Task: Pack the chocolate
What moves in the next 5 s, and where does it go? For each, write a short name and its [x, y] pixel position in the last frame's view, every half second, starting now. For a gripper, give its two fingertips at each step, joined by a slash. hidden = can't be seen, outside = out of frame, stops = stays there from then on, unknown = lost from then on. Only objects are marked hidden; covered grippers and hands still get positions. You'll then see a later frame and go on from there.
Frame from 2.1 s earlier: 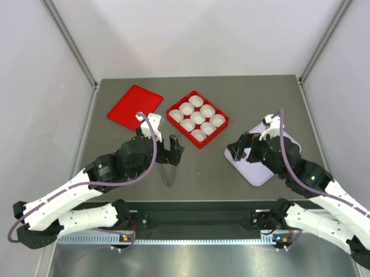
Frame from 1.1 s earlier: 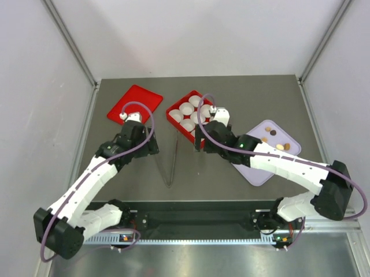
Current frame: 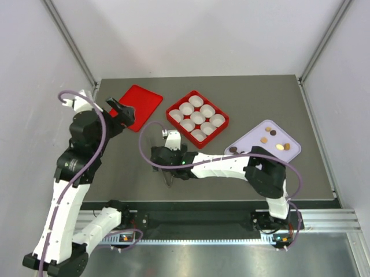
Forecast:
metal tongs: [164, 157] [164, 157] [164, 157] [164, 157] [168, 155] [190, 146] [234, 150] [250, 160] [251, 162] stops
robot's left gripper: [113, 120]/[131, 108] [101, 112]/[119, 101] [103, 114]/[121, 102] [108, 115]/[126, 105] [113, 116]/[132, 107] [127, 121]/[146, 117] [151, 155]/[166, 153] stops
robot's right gripper: [156, 162]/[176, 160] [154, 165]/[174, 163] [157, 168]/[177, 165] [157, 166]/[175, 163] [164, 168]/[175, 164] [193, 144]/[204, 141] [242, 149]/[250, 148] [248, 163]/[255, 163] [250, 164]/[256, 164] [249, 166]/[256, 166] [252, 165]/[259, 164]

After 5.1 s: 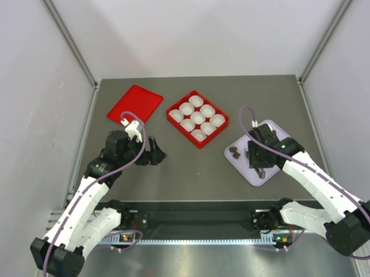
metal tongs: [254, 162] [255, 150] [225, 118] [213, 111] [207, 111] [222, 114] [245, 119] [276, 133] [275, 136] [275, 139] [275, 140]
dark oval chocolate: [247, 154] [247, 137] [217, 105] [205, 101] [200, 103] stops
robot's right gripper: [252, 165]/[259, 165] [254, 157]/[259, 157] [221, 117]/[225, 117] [204, 110]/[207, 109] [203, 111]/[208, 110] [205, 109]/[211, 108] [242, 124]/[250, 124] [273, 139]/[281, 141] [270, 142]/[277, 144] stops

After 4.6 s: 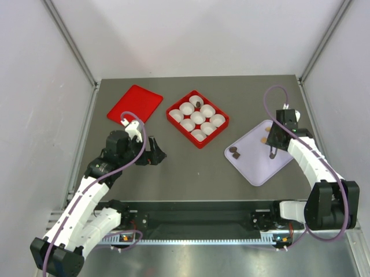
metal tongs: [275, 140] [275, 140] [279, 137] [258, 131] [227, 121] [213, 118] [212, 118] [221, 115] [235, 143] [245, 170] [245, 171]
robot's right gripper: [270, 143]/[277, 146] [271, 144]/[277, 146] [274, 146]/[279, 148] [259, 133]/[264, 134] [215, 123]/[220, 122] [211, 120]/[217, 119] [210, 121]/[217, 120] [216, 115]/[224, 114] [243, 154]/[252, 153] [243, 172]/[252, 172] [242, 173]/[250, 173]

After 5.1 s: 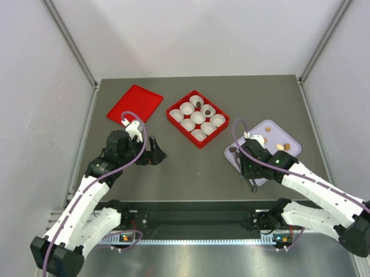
metal tongs: [245, 171] [247, 166] [231, 141] [222, 132] [220, 129] [230, 127] [240, 145] [242, 161] stops
brown square chocolate: [237, 155] [240, 151] hidden hidden hidden [219, 123] stops
robot's right gripper: [242, 174]/[250, 173] [245, 170]/[251, 170] [232, 143]/[238, 142] [218, 134]/[224, 133] [220, 132]/[227, 130] [222, 126]/[231, 124] [238, 151]/[248, 149] [242, 167]/[252, 165] [239, 168]/[249, 167] [239, 167]/[247, 166] [239, 165]/[247, 164]

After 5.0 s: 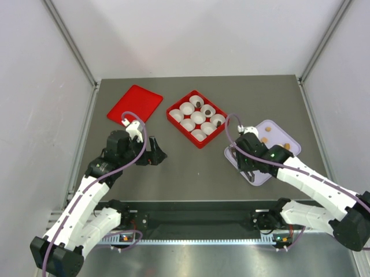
metal tongs: [242, 163] [246, 151] [212, 121] [196, 115] [193, 115] [228, 118] [263, 125] [271, 132] [270, 136] [270, 137] [272, 133]
brown oval chocolate: [234, 149] [237, 133] [204, 106] [188, 107] [186, 111] stops
robot's right gripper: [239, 165]/[247, 164] [244, 152]/[251, 152] [208, 119]/[215, 118] [192, 120]/[199, 118] [190, 120]/[197, 118] [214, 116]/[222, 114] [264, 133]/[272, 134] [265, 138]/[272, 139] [265, 140]/[271, 141] [265, 141]/[270, 142] [267, 139]/[273, 141]

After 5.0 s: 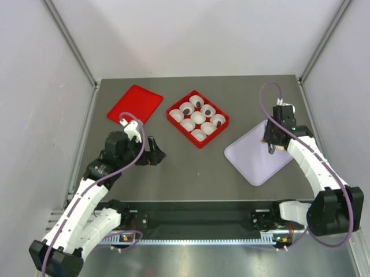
metal tongs: [272, 133] [274, 142] [275, 150] [277, 148] [278, 145] [274, 146] [267, 148] [266, 150] [266, 151] stops
robot's right gripper: [267, 139]/[273, 141] [271, 144]/[279, 146] [270, 154]/[276, 156] [270, 154]/[274, 155] [272, 149]/[278, 150] [267, 151]/[274, 153] [263, 152]/[270, 154] [262, 152]/[268, 154] stops

